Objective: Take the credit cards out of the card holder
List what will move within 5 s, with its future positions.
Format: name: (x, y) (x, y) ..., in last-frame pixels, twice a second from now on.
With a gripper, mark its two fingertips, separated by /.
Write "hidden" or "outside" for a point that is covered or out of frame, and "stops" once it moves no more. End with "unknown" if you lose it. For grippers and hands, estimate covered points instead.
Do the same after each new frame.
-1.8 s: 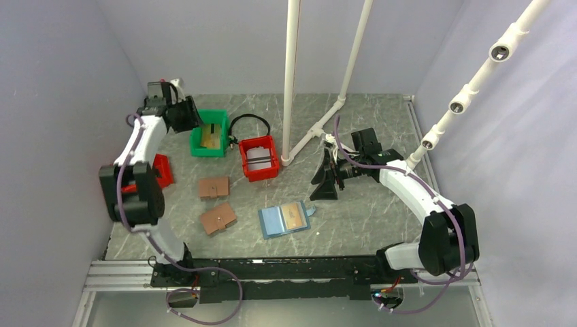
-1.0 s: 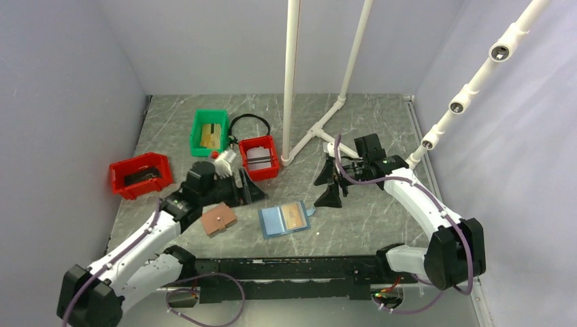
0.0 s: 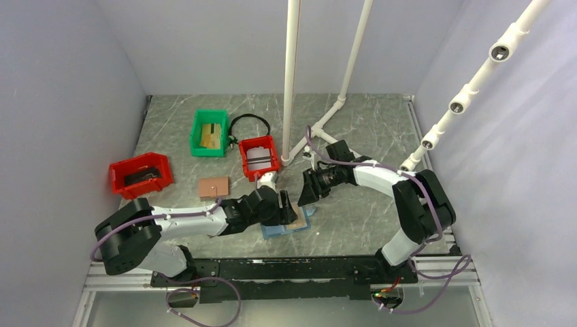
robot's right gripper: (298, 204)/(303, 202) (295, 211)/(300, 209) (295, 211)/(299, 210) (292, 212)/(295, 212) (291, 212)/(294, 212) stops

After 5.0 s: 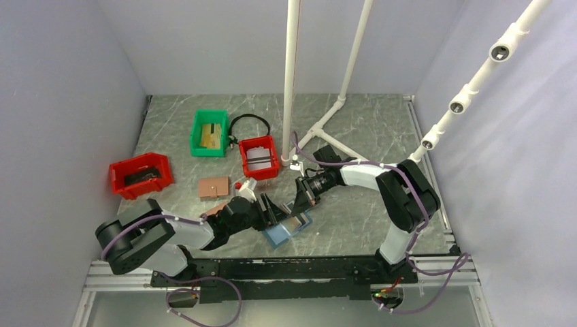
robot's left gripper: (279, 219)/(289, 214) (278, 217)/(288, 210) (279, 216)/(288, 209) (280, 216)/(287, 209) (278, 216)/(285, 210) (277, 215)/(284, 209) (282, 215)/(289, 209) (283, 215)/(289, 209) (279, 216)/(287, 209) (275, 218)/(283, 211) (270, 221)/(276, 215)
robot's right gripper: (291, 215)/(291, 215) (291, 215)/(291, 215) (292, 215)/(292, 215) (292, 215)/(292, 215) (292, 213)/(292, 213) (295, 211)/(295, 211) (294, 207)/(298, 202) (293, 212)/(294, 211) (288, 220)/(288, 219) stops

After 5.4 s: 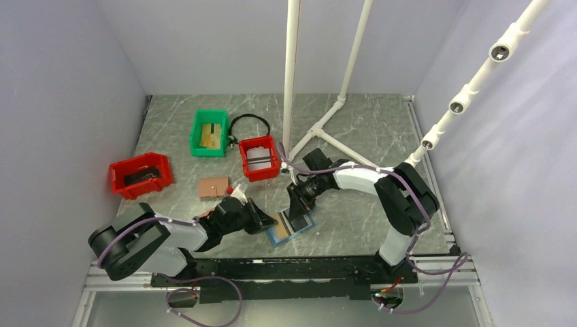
blue card holder: (289, 226) (293, 220) (294, 215) (294, 211) (290, 213) (283, 220) (279, 224) stops
gold credit card: (280, 227) (285, 221) (288, 216) (290, 212) (291, 213) (296, 209) (298, 207) (298, 207) (297, 207) (298, 208) (284, 203)
black credit card: (298, 220) (302, 218) (304, 214) (305, 210) (302, 211) (291, 215) (287, 217) stops
robot's left gripper: (277, 222)/(277, 222) (288, 213)/(288, 213) (288, 212)/(288, 212) (289, 208)/(289, 208) (282, 209)/(282, 209) (277, 212)/(277, 212) (270, 212)/(273, 211) (244, 209)/(259, 207) (265, 209)/(276, 209) (291, 209)/(294, 209) (292, 207)/(292, 207)
robot's right gripper: (289, 220)/(290, 218) (295, 208)/(295, 205) (297, 207)/(298, 203) (296, 208)/(296, 206) (296, 207)/(296, 207) (301, 203)/(301, 203) stops

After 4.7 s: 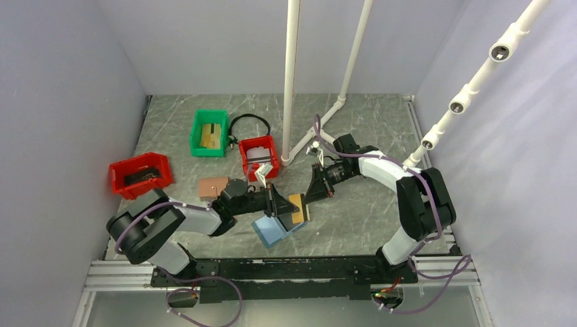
gold credit card: (298, 208) (271, 198) (240, 171) (212, 143) (206, 130) (211, 136) stops
robot's left gripper: (299, 209)/(299, 209) (270, 199)/(270, 199) (225, 169)/(225, 169) (208, 141)/(208, 141) (206, 131)/(206, 131) (197, 128)/(205, 127) (189, 138)/(210, 131) (238, 190)/(251, 182) (263, 214)/(275, 207) (272, 217)/(281, 211) (277, 219)/(285, 213)
robot's right gripper: (302, 202)/(302, 202) (302, 203)/(302, 198) (302, 203)/(303, 196) (302, 203)/(303, 196) (302, 203)/(303, 196) (302, 203)/(303, 197) (303, 202)/(303, 194) (301, 205)/(302, 196) (295, 210)/(297, 203) stops

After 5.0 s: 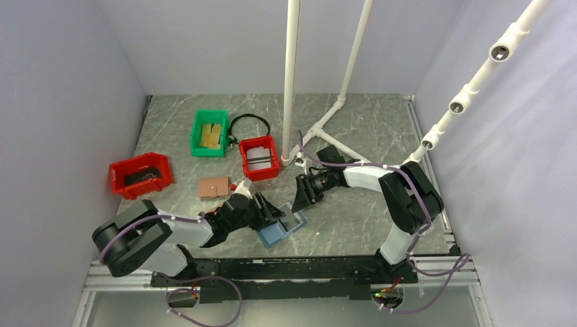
robot's left gripper: (276, 219)/(284, 214) (278, 219)/(285, 212) (279, 218)/(284, 213) (282, 217)/(287, 212) (286, 216)/(290, 212) (287, 214)/(289, 212) (285, 213)/(285, 213) (280, 211)/(280, 211) (278, 222)/(278, 222) stops
robot's right gripper: (292, 210)/(297, 209) (292, 212)/(297, 211) (292, 215)/(294, 214) (293, 214)/(293, 214) (296, 209)/(296, 209) (296, 209)/(296, 209) (296, 209)/(296, 209) (302, 202)/(303, 195) (300, 212)/(299, 203) (299, 213)/(298, 210) (298, 215)/(298, 215)

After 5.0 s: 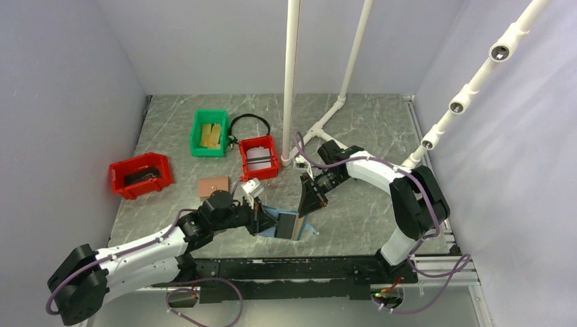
black credit card: (286, 226) (277, 225) (252, 204) (224, 180) (185, 163) (154, 168) (147, 173) stops
robot's left gripper: (278, 222)/(278, 222) (272, 221)/(272, 221) (257, 210)/(257, 210) (225, 182)/(225, 182) (173, 160)/(173, 160) (142, 162)/(142, 162) (129, 175)/(129, 161) (151, 157)/(156, 138) (229, 177)/(240, 172) (273, 214)/(286, 216) (280, 214)/(295, 215)
robot's right gripper: (298, 215)/(298, 215) (298, 214)/(298, 214) (299, 212)/(299, 211) (300, 210)/(300, 210) (300, 210)/(300, 210) (300, 211)/(300, 210) (300, 211)/(300, 210) (300, 211)/(300, 210) (302, 211)/(302, 210) (303, 211)/(304, 209) (302, 212)/(305, 205)

